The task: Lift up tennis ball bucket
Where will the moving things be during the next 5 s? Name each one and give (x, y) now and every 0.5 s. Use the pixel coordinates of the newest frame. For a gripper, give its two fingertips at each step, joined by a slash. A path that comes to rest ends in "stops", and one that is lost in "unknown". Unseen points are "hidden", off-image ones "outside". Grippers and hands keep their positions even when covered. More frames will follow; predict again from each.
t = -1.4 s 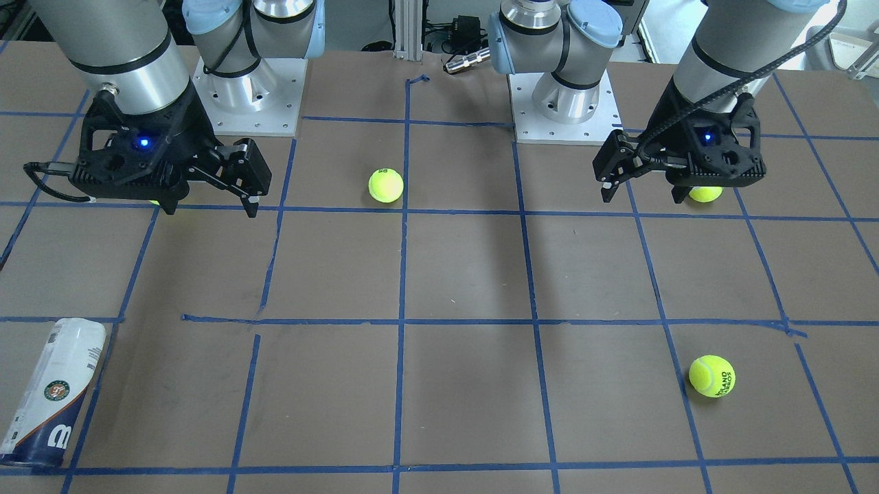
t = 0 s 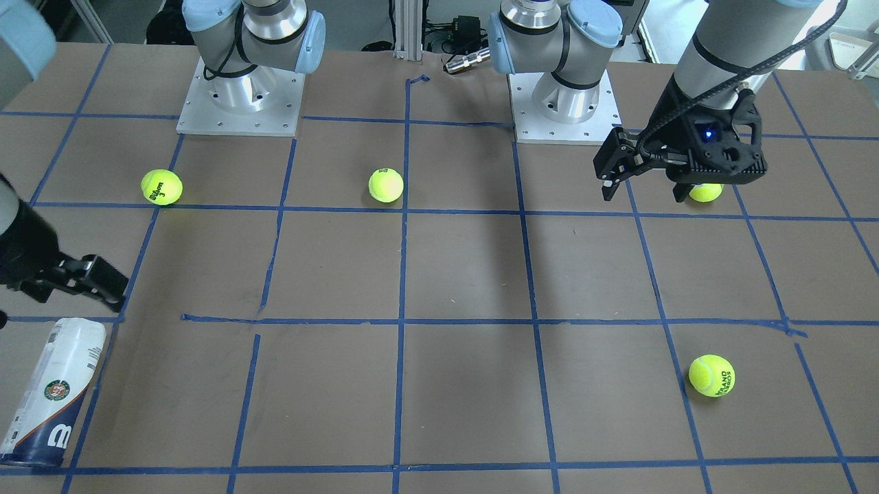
white and blue tennis ball can: (55, 392) (55, 392) (55, 392) (55, 392) (55, 392) (55, 392) (57, 392) (63, 393) (77, 393) (108, 393) (217, 382)
robot's left gripper: (673, 198)/(608, 197) (671, 201)/(607, 200) (670, 203)/(606, 203) (655, 200)/(592, 198) (638, 193)/(575, 189) (635, 190)/(573, 185) (638, 189)/(575, 184) (649, 190)/(586, 187) (650, 189)/(587, 187) (651, 189)/(587, 187) (661, 187)/(598, 186)
robot's right gripper: (120, 305)/(52, 296) (69, 378)/(7, 372) (66, 393)/(7, 389) (71, 400)/(15, 395) (83, 400)/(29, 395) (89, 400)/(36, 395) (95, 401)/(43, 396) (90, 400)/(46, 397) (90, 402)/(47, 400) (142, 396)/(96, 402) (260, 378)/(218, 402)

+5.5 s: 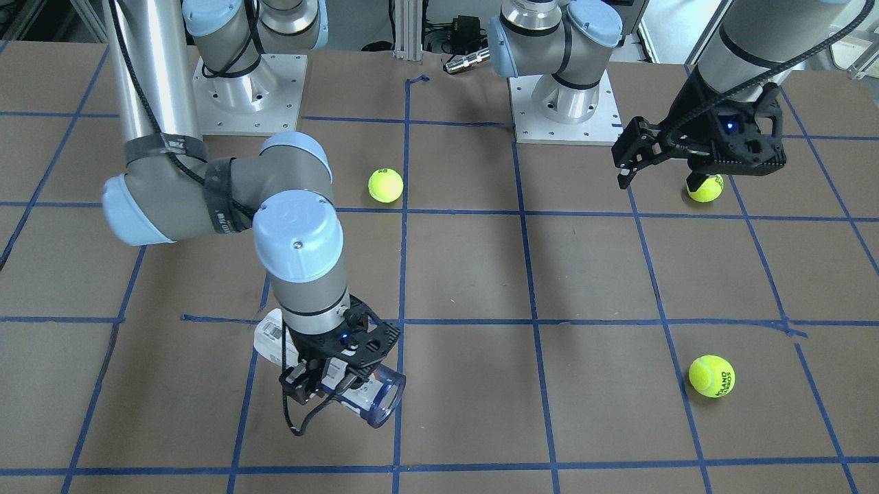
white and blue tennis ball can: (330, 369) (386, 347) (439, 326) (452, 325) (465, 323) (469, 328) stops
robot's left gripper: (687, 187)/(624, 185) (713, 186)/(650, 185) (715, 185)/(652, 185) (713, 185)/(651, 184) (712, 185)/(650, 184) (715, 184)/(652, 183) (716, 184)/(653, 184) (711, 186)/(649, 185) (695, 194)/(635, 190) (641, 230)/(589, 220) (599, 268)/(555, 255)
robot's right gripper: (347, 357)/(319, 390) (390, 338)/(378, 374) (444, 313)/(445, 346) (466, 308)/(470, 339) (469, 310)/(473, 342) (466, 307)/(470, 349) (466, 309)/(468, 354) (429, 307)/(420, 358) (338, 271)/(310, 326) (256, 202)/(202, 251) (249, 161)/(176, 191)

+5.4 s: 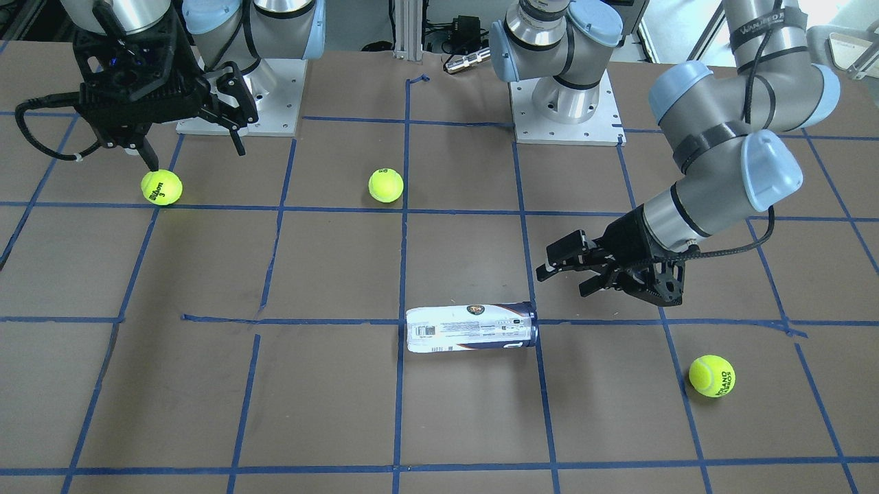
white and blue tennis ball can: (471, 329) (471, 329) (469, 329) (467, 328) (470, 331) (498, 355) (521, 364) (529, 354) (519, 343) (515, 335) (523, 344)
robot's left gripper: (577, 291)/(538, 277) (558, 309)/(524, 296) (535, 312)/(502, 300) (521, 312)/(491, 301) (513, 319)/(503, 315) (536, 336)/(527, 335) (538, 338)/(538, 338) (531, 326)/(531, 326) (514, 313)/(514, 313) (510, 306)/(510, 306) (513, 314)/(513, 314)
robot's right gripper: (239, 152)/(160, 166) (241, 145)/(165, 148) (244, 144)/(168, 147) stops

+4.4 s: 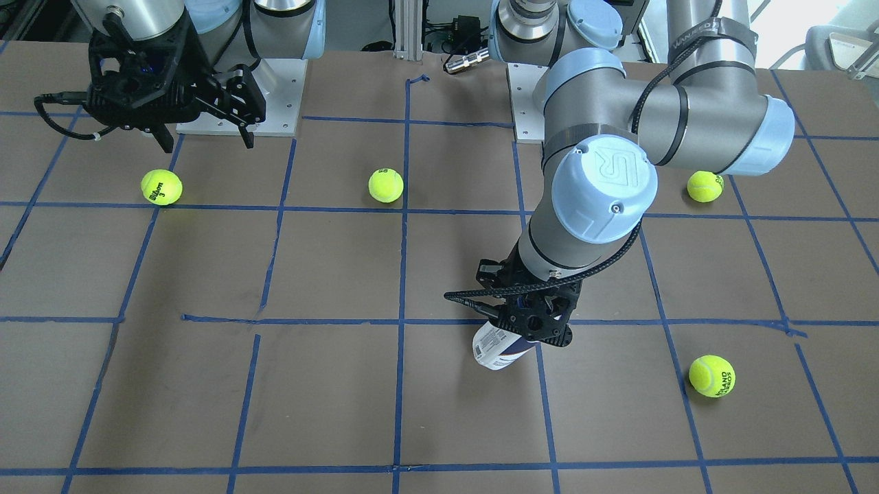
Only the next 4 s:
white and blue tennis ball can: (514, 333) (522, 342) stops
robot's left gripper: (510, 305)/(510, 305) (513, 313)/(513, 313) (518, 322)/(494, 314) (539, 316)/(477, 298) (578, 290)/(509, 273) (659, 241)/(589, 232) (670, 209)/(602, 206) (662, 185)/(598, 186) (657, 182)/(595, 186)

